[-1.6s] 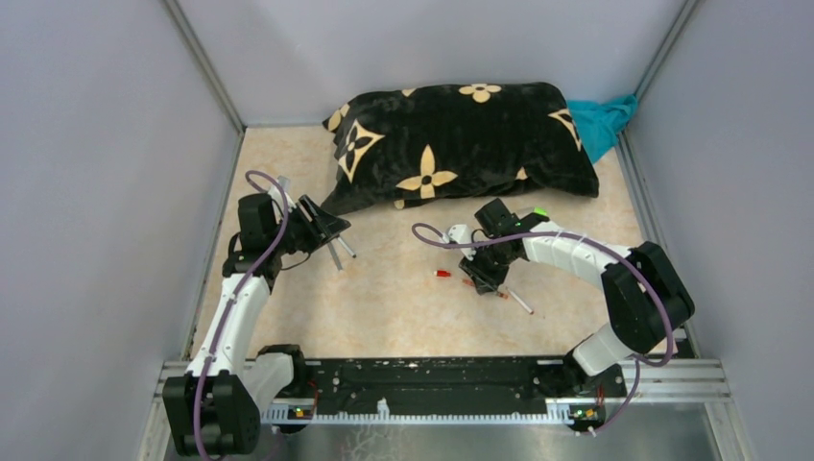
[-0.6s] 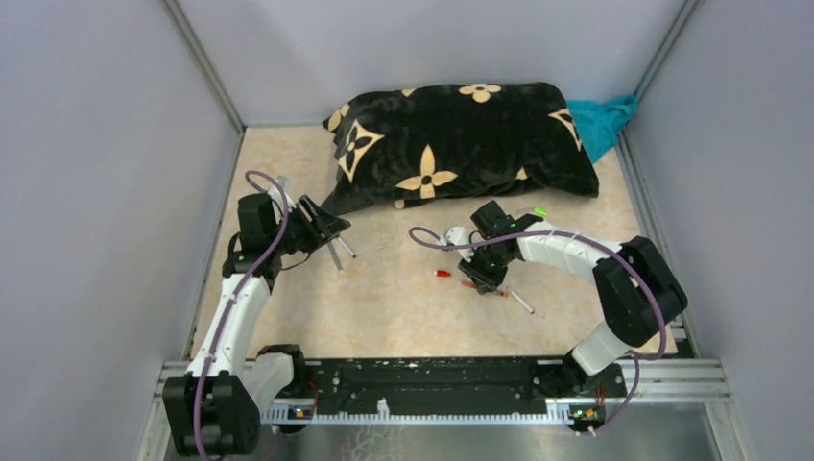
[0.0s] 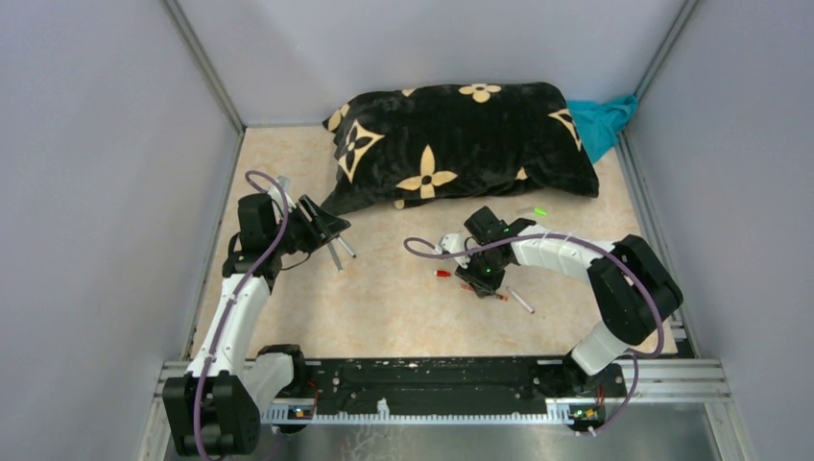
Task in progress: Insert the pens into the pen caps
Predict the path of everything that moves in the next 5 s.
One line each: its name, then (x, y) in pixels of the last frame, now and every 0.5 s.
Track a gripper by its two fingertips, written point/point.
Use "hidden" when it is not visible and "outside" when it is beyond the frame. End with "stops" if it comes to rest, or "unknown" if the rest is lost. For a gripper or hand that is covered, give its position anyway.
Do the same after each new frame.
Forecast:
red-orange pen: (485, 292) (480, 280) (475, 269) (470, 254) (466, 232) (467, 227) (470, 223) (472, 222) (485, 227) (505, 234) (509, 233)
robot's left gripper: (337, 232)/(348, 223) (337, 232)/(348, 223) (341, 225)/(355, 214) (409, 221)/(417, 222) (453, 206)/(460, 205) (460, 204)/(460, 204) (460, 198)/(460, 198) (455, 195)/(459, 194) (426, 227)/(436, 221) (433, 260)/(446, 245) (433, 281)/(446, 267)
robot's right gripper: (479, 295)/(481, 290) (479, 296)/(480, 295) (478, 294)/(479, 294) (466, 225)/(466, 224) (460, 223)/(460, 222) (459, 225)/(460, 218) (451, 230)/(451, 226) (449, 229)/(449, 228) (482, 247)/(482, 247) (493, 241)/(493, 241) (496, 240)/(497, 239)

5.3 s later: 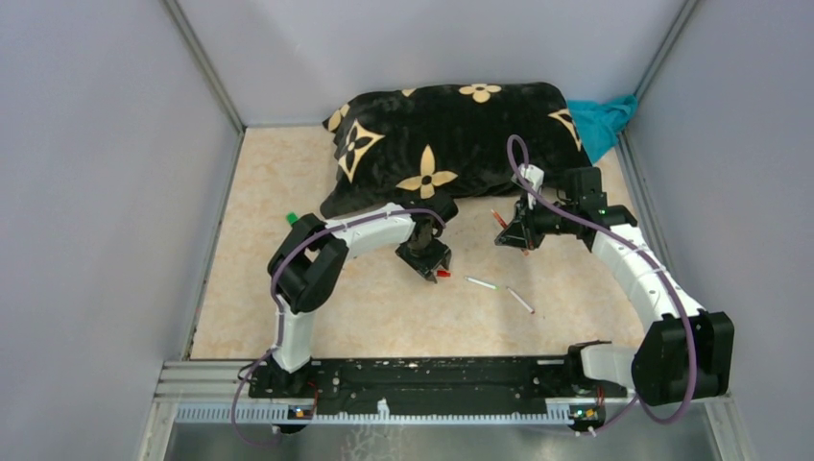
red-orange pen: (510, 232) (512, 231) (513, 230) (513, 230) (512, 230) (512, 217) (495, 223) (483, 223) (479, 214) stops
red pen cap: (441, 273) (441, 273) (434, 275) (418, 278) (415, 278) (433, 236) (440, 191) (445, 171) (452, 170) (455, 171) (459, 173)
robot's left gripper: (435, 280)/(445, 270) (437, 278)/(443, 272) (425, 277)/(427, 276) (410, 278)/(416, 275) (413, 276)/(413, 276) (433, 233)/(433, 233) (437, 176)/(437, 176) (448, 165)/(448, 165) (452, 165)/(452, 165) (456, 167)/(456, 167) (459, 169)/(459, 169)
robot's right gripper: (497, 239)/(497, 238) (497, 238)/(498, 237) (499, 237)/(500, 237) (499, 237)/(500, 236) (499, 238)/(499, 237) (497, 227)/(497, 226) (469, 245)/(468, 244) (461, 231)/(461, 229) (459, 223)/(459, 222) stops

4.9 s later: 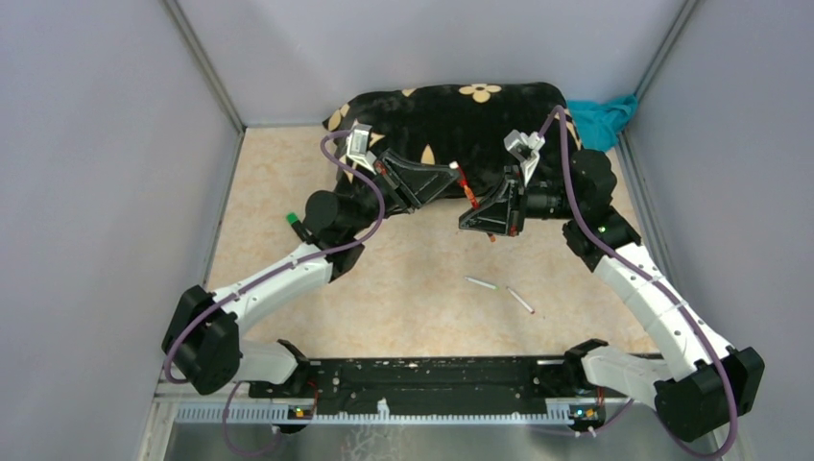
red-orange pen: (478, 211) (478, 211) (476, 210) (475, 214) (487, 243) (505, 248) (523, 245) (529, 245) (535, 244) (548, 240) (567, 234)
red pen cap: (459, 173) (460, 175) (456, 176) (451, 179) (437, 188) (431, 221) (432, 263) (435, 273) stops
robot's left gripper: (459, 170)/(459, 170) (462, 173)/(462, 173) (463, 174)/(463, 174) (454, 177)/(454, 177) (431, 178)/(431, 178) (428, 227)/(428, 227) (432, 266)/(432, 266) (438, 270)/(438, 270) (436, 271)/(436, 271) (431, 269)/(441, 262) (472, 214)/(492, 218)
robot's right gripper: (458, 221)/(458, 220) (458, 221)/(458, 220) (457, 218)/(457, 217) (455, 219)/(455, 218) (470, 257)/(470, 256) (498, 245)/(499, 244) (514, 250)/(514, 249) (517, 251)/(518, 250) (518, 250)/(519, 249) (526, 249)/(527, 249) (554, 238)/(556, 238)

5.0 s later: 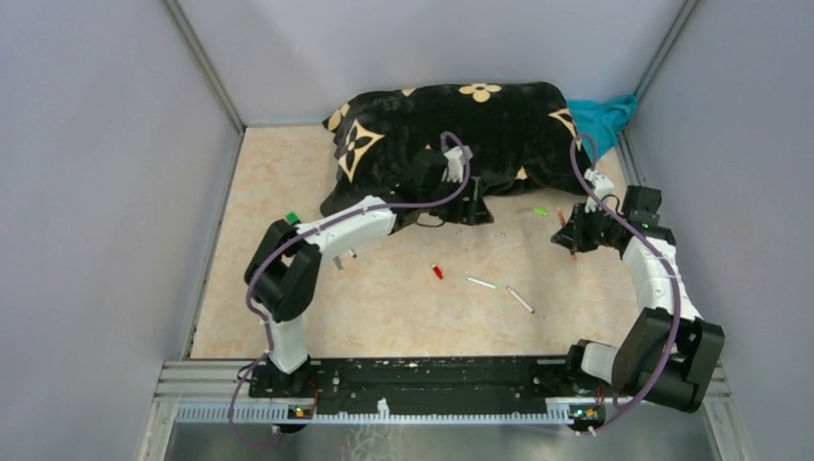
red-orange pen: (567, 234) (568, 224) (551, 233) (545, 222) (547, 203) (539, 203) (523, 209) (512, 212) (527, 220) (544, 230) (544, 230)
lime green pen cap: (539, 211) (539, 211) hidden hidden (538, 211) (530, 211) (512, 219) (499, 226) stops
clear pen cap: (524, 211) (524, 211) (524, 211) (524, 211) (523, 211) (516, 213) (499, 219) (485, 222) (485, 222) (485, 222) hidden
robot's left gripper: (471, 215)/(491, 219) (498, 200)/(510, 206) (473, 210)/(487, 214) (453, 208)/(468, 211) (449, 211)/(464, 213) (447, 214)/(463, 216) (445, 217)/(460, 219) (446, 220)/(461, 235) (463, 206)/(468, 224) (476, 209)/(477, 223) (483, 218)/(484, 231)
robot's right gripper: (554, 238)/(555, 238) (557, 230)/(558, 230) (532, 238)/(533, 237) (541, 217)/(542, 216) (541, 208)/(542, 208) (531, 210)/(532, 209) (511, 218)/(512, 217) (500, 225)/(501, 225) (516, 223)/(517, 222) (533, 234)/(534, 234) (531, 234)/(532, 234)

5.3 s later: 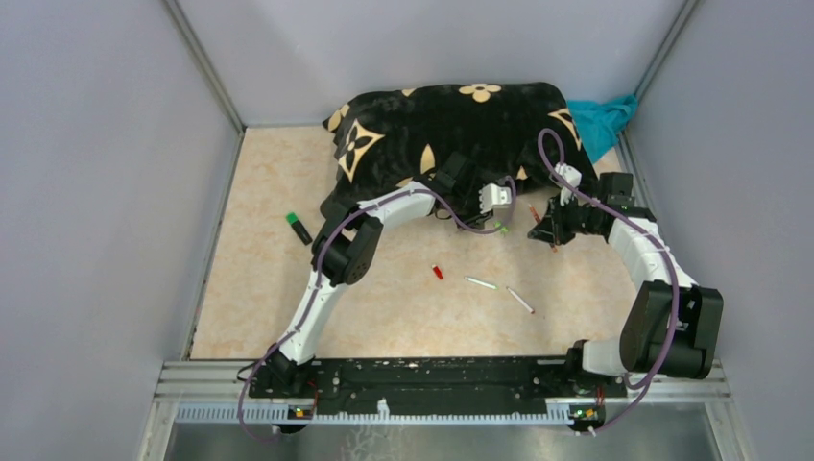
clear pen cap: hidden hidden hidden hidden (434, 243) (441, 245) (440, 248) (436, 250) (428, 253) (398, 257) (397, 259)
robot's left gripper: (483, 219)/(483, 228) (483, 225)/(484, 226) (447, 246)/(447, 248) (428, 242)/(432, 253) (433, 225)/(443, 225) (437, 246)/(444, 239) (436, 252)/(442, 245) (437, 253)/(441, 248) (424, 247)/(424, 247) (390, 254)/(395, 251) (392, 256)/(396, 253)

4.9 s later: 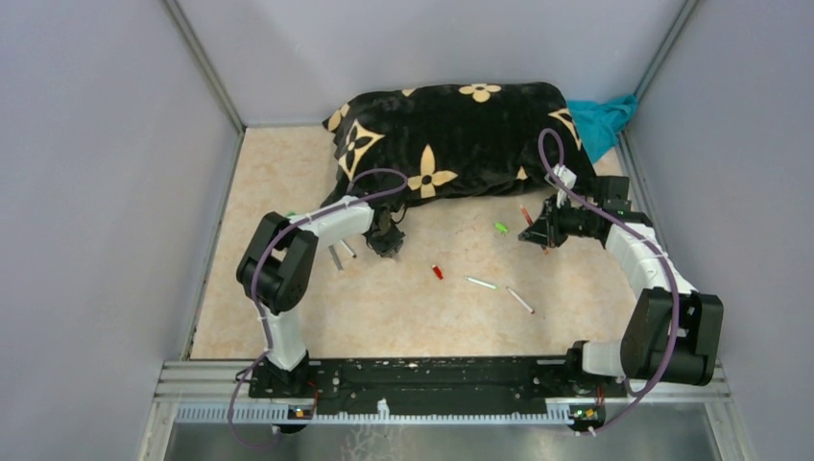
red-orange pen: (534, 228) (520, 239) (500, 245) (477, 255) (462, 262) (452, 271) (448, 273) (446, 269) stops
clear pen cap: (396, 259) (403, 260) (401, 266) (407, 266) (417, 257) (422, 246) stops
robot's left gripper: (391, 256)/(395, 253) (398, 256)/(400, 255) (399, 261)/(400, 261) (403, 264)/(404, 263) (413, 251)/(414, 251) (418, 239)/(418, 238) stops
robot's right gripper: (519, 235)/(520, 235) (503, 247)/(504, 246) (486, 256)/(487, 255) (466, 268)/(467, 267) (450, 272)/(451, 272) (439, 286)/(439, 286) (438, 287)/(438, 287) (431, 279)/(432, 279) stops

